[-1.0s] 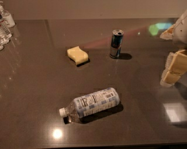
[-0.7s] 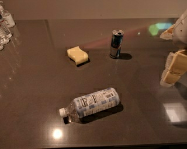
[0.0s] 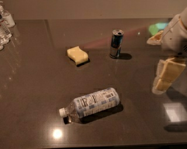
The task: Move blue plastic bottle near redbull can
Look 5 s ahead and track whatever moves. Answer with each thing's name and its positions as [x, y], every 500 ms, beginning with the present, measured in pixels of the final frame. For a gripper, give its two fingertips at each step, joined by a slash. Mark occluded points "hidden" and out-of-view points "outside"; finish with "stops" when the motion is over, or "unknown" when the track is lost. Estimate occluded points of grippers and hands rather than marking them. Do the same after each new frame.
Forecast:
blue-labelled plastic bottle: [91, 104] [91, 104] [91, 104] [91, 104] [91, 104] [91, 108] [100, 98] [110, 83] [117, 65] [123, 57] [126, 57]
robot gripper: [148, 42]/[157, 93] [127, 55]/[143, 108] [113, 67]/[130, 117] [103, 78]/[118, 123] [92, 88]/[106, 129] [94, 97]/[101, 118] [102, 88]/[109, 108] [111, 74]/[118, 93] [118, 56]/[125, 74] [124, 49]/[130, 66] [126, 49]/[132, 65]

